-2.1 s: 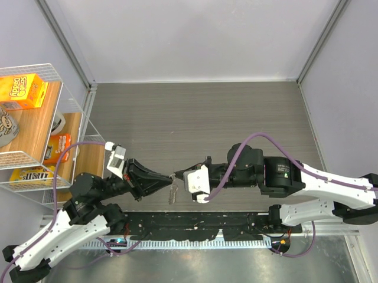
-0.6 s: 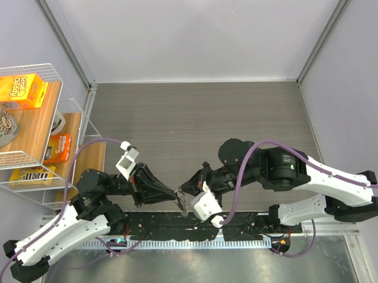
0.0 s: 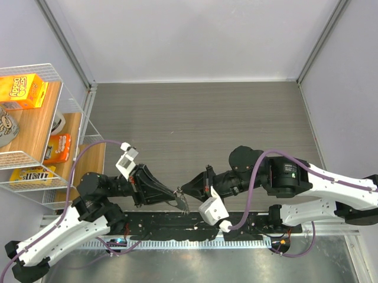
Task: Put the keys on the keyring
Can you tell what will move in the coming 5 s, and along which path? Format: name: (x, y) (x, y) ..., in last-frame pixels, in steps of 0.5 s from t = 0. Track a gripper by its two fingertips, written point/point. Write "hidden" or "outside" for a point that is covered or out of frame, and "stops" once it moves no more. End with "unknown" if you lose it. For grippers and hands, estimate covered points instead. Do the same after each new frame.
metal keyring plate with rings: (179, 202) (179, 205) (180, 211) (178, 217) (175, 220) (168, 221) (163, 217) (162, 213) (161, 211) (162, 210) (161, 206)
key with black tag: (181, 189) (179, 191) (175, 195) hidden hidden hidden hidden hidden (152, 196) (152, 194) (151, 191)
robot's left gripper: (176, 196)/(176, 196) (174, 196)/(174, 196) (174, 197)/(174, 197) (173, 206)/(173, 206) (170, 209)/(170, 209) (164, 210)/(164, 210) (163, 207)/(163, 207) (160, 204)/(160, 204) (158, 202)/(158, 202) (154, 201)/(154, 201) (154, 198)/(154, 198)
robot's right gripper: (182, 189)/(182, 189) (180, 192)/(179, 192) (175, 196)/(174, 196) (169, 202)/(168, 202) (163, 205)/(162, 204) (157, 205)/(153, 202) (156, 202)/(150, 199) (155, 200)/(148, 195) (157, 198)/(150, 192) (158, 195)/(150, 189) (178, 176)/(177, 155)

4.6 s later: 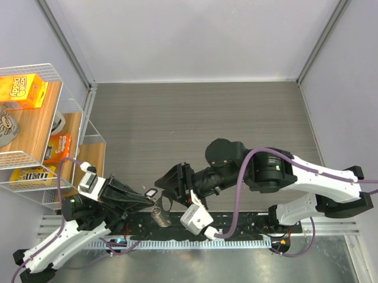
metal keyring plate with rings: (162, 210) (160, 204) (156, 198) (158, 198) (157, 198) (158, 198) (158, 198) (170, 201) (184, 203) (182, 201) (182, 199)
key with black tag: (152, 193) (151, 190) (148, 185) (148, 182) (148, 182) (148, 182) (149, 182) (160, 187) (176, 197) (178, 196) (177, 193)
robot's left gripper: (153, 201)/(153, 201) (154, 196)/(154, 196) (152, 190)/(152, 190) (153, 187)/(153, 187) (153, 187)/(153, 187) (153, 186)/(153, 186) (153, 186)/(153, 186) (149, 183)/(149, 191) (153, 177)/(152, 192) (168, 175)/(165, 192) (171, 181)/(169, 187)
robot's right gripper: (163, 193)/(155, 185) (177, 173)/(179, 154) (168, 190)/(169, 176) (157, 194)/(158, 182) (154, 192)/(155, 182) (154, 190)/(155, 185) (155, 188)/(155, 188) (169, 189)/(169, 188) (181, 192)/(181, 191) stops

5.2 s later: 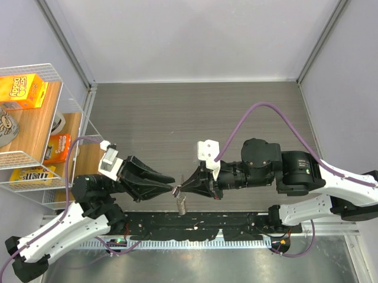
metal keyring plate with rings: (181, 198) (184, 198) (185, 198) (187, 194) (191, 205) (195, 216) (183, 208) (185, 195) (188, 168) (186, 163) (175, 150)
key with black tag: (176, 192) (177, 190) (179, 195) (177, 202) (175, 207) (172, 209) (174, 205) (180, 190) (184, 165) (185, 157) (176, 143)
robot's left gripper: (174, 180)/(172, 186) (176, 184)/(176, 185) (178, 187)/(178, 187) (180, 189)/(180, 189) (180, 195)/(180, 195) (181, 200)/(181, 200) (183, 189)/(179, 198) (180, 178)/(178, 186) (172, 176)/(171, 184) (168, 177)/(169, 184) (167, 177)/(168, 184)
robot's right gripper: (181, 188)/(181, 187) (182, 187)/(182, 186) (183, 187)/(183, 186) (182, 192)/(182, 191) (180, 198)/(180, 197) (178, 203)/(178, 202) (183, 196)/(183, 196) (186, 186)/(186, 185) (189, 160)/(189, 159) (190, 155)/(191, 155) (174, 139)/(174, 138)

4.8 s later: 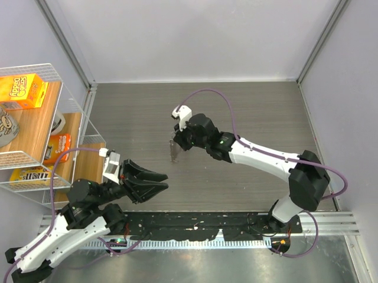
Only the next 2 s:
metal keyring plate with rings: (174, 148) (176, 154) (183, 158) (185, 160) (185, 160)
key with black tag: (174, 138) (182, 153) (191, 161) (194, 164) (194, 164)
robot's left gripper: (167, 177)/(168, 184) (168, 177)/(169, 184) (170, 177)/(170, 183) (169, 172)/(172, 185) (160, 162)/(170, 179)
robot's right gripper: (175, 140)/(175, 140) (188, 152)/(189, 152) (199, 156)/(209, 150) (206, 146)/(225, 138) (222, 137)/(244, 132)

